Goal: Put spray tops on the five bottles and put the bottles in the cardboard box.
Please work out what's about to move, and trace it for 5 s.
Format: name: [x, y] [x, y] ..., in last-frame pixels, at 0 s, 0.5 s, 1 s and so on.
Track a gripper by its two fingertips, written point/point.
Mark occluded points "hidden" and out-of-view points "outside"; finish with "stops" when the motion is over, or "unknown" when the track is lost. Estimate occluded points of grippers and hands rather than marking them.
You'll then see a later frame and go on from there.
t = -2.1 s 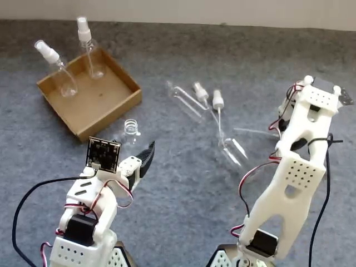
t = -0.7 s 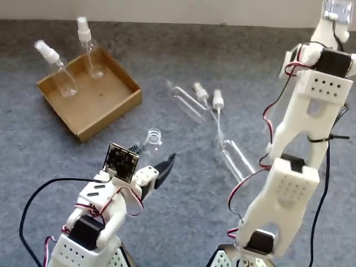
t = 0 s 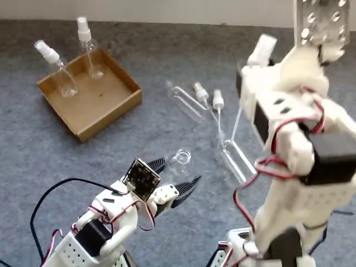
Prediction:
clear plastic bottle: [178, 169] [189, 177] [196, 182] [196, 182] [195, 181] [191, 178] [190, 176] [182, 166] [171, 155] [149, 142] [140, 132]
white spray top with tube: [254, 75] [242, 90] [234, 103] [226, 114] [213, 128] [204, 143] [198, 158] [189, 148] [176, 137] [150, 120] [131, 110]
left gripper: [165, 159]/[201, 176] [178, 162]/[214, 184] [185, 165]/[221, 189] [185, 166]/[221, 190] [184, 164]/[218, 190] [181, 161]/[212, 192] [180, 159]/[209, 189] [171, 151]/[205, 173] [158, 142]/[197, 155] [134, 128]/[176, 132] [120, 118]/[164, 115]
right gripper: [239, 63]/[269, 60] [227, 80]/[257, 78] [219, 95]/[250, 93] [211, 109]/[243, 102] [200, 124]/[228, 114] [192, 140]/[216, 129] [189, 159]/[211, 147] [193, 161]/[212, 150] [195, 163]/[209, 154] [183, 161]/[191, 157] [173, 153]/[179, 150]

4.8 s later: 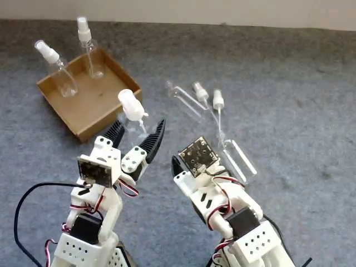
clear plastic bottle: [139, 135] [141, 127] [156, 131] [165, 140] [167, 144] [170, 146] [157, 137] [122, 121] [97, 107] [103, 82] [111, 73]
white spray top with tube: [135, 112] [123, 108] [132, 111] [151, 118] [151, 127] [145, 137] [144, 115] [108, 99] [88, 87] [99, 58] [108, 50]
left gripper: [121, 120]/[165, 118] [120, 116]/[162, 112] [131, 123]/[177, 119] [144, 129]/[190, 130] [144, 133]/[191, 134] [146, 136]/[192, 137] [137, 130]/[180, 131] [104, 121]/[143, 113] [77, 107]/[118, 97] [85, 84]/[124, 78] [94, 73]/[128, 69]
right gripper: [174, 155]/[181, 152] [171, 149]/[177, 146] [159, 163]/[166, 159] [160, 165]/[167, 161] [164, 155]/[170, 151] [177, 148]/[183, 143] [164, 154]/[169, 150] stops

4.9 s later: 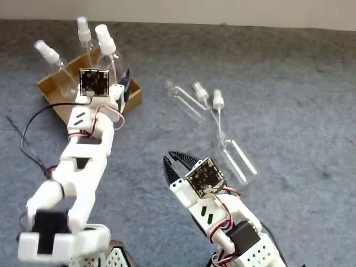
clear plastic bottle: [111, 72] [110, 73] [110, 74] [110, 74] [111, 74] [111, 74] [110, 78] stops
white spray top with tube: [108, 49] [107, 52] [106, 54] [106, 54] [107, 55] [107, 55] [106, 64] [106, 67] [106, 59] [105, 60] [104, 62]
left gripper: [94, 73]/[128, 69] [95, 71]/[125, 67] [96, 69]/[123, 66] [96, 69]/[123, 66] [97, 69]/[123, 66] [97, 69]/[123, 66] [97, 71]/[126, 68] [96, 73]/[125, 71] [97, 74]/[125, 72] [96, 75]/[126, 75] [95, 78]/[134, 84]

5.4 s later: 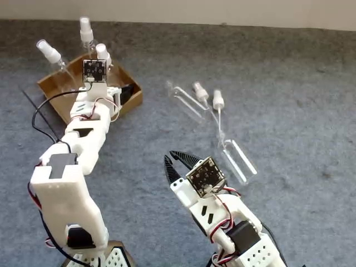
clear plastic bottle: [187, 103] [187, 103] [187, 103] [187, 103] [187, 103] [187, 103] [187, 103] [187, 103] [187, 103] [187, 103] [179, 109]
left gripper: [95, 78]/[134, 85] [89, 77]/[132, 85] [99, 93]/[147, 104] [112, 113]/[166, 128] [141, 112]/[193, 125] [164, 102]/[212, 105] [169, 100]/[214, 92] [168, 103]/[211, 87] [167, 107]/[206, 87] [165, 112]/[200, 90] [164, 114]/[189, 101]
right gripper: [165, 155]/[170, 151] [166, 155]/[171, 151] [199, 147]/[204, 145] [240, 138]/[245, 136] [263, 137]/[267, 136] [266, 140]/[270, 140] [266, 140]/[269, 141] [265, 140]/[268, 141] [262, 141]/[266, 142] stops

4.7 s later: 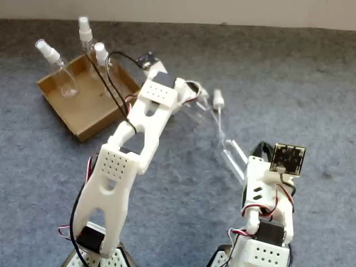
clear plastic bottle: [187, 103] [174, 113] [174, 102] [186, 65] [169, 53] [155, 105] [151, 118] [148, 125] [149, 130] stops
left gripper: [164, 114]/[198, 93] [164, 115]/[182, 107] [162, 99]/[189, 97] [170, 62]/[207, 63] [146, 40]/[197, 45] [136, 92]/[179, 105] [137, 110]/[172, 118] [135, 118]/[169, 124] [134, 124]/[169, 128] [136, 124]/[171, 126] [137, 125]/[173, 125]
right gripper: [261, 141]/[265, 142] [261, 141]/[265, 142] [261, 141]/[265, 142] [261, 141]/[265, 142] [261, 141]/[265, 142] [261, 141]/[265, 142] [256, 146]/[260, 146] [253, 144]/[258, 144] [250, 135]/[258, 135] [233, 119]/[249, 118] [216, 104]/[240, 102]

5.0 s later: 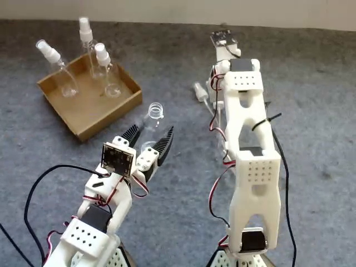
clear plastic bottle: [151, 129] [151, 129] [151, 131] [151, 131] [151, 131] [151, 131] [151, 131] [158, 134] [165, 138] stops
white spray top with tube: [219, 109] [219, 109] [219, 109] [221, 109] [223, 100] [224, 91] [226, 82] [230, 67] [237, 57] [259, 79] [286, 108]
left gripper: [137, 125]/[173, 125] [137, 125]/[173, 125] [137, 126]/[173, 127] [137, 126]/[173, 127] [137, 126]/[173, 127] [137, 126]/[173, 127] [137, 126]/[173, 126] [146, 129]/[180, 132] [152, 132]/[188, 137] stops
right gripper: [216, 104]/[240, 102] [211, 106]/[231, 102] [215, 103]/[231, 102] [217, 102]/[228, 101] [218, 90]/[230, 89] [219, 79]/[231, 78] [220, 67]/[233, 66] [224, 42]/[242, 40] [232, 16]/[255, 14] [256, 36]/[281, 32] [283, 68]/[310, 61]

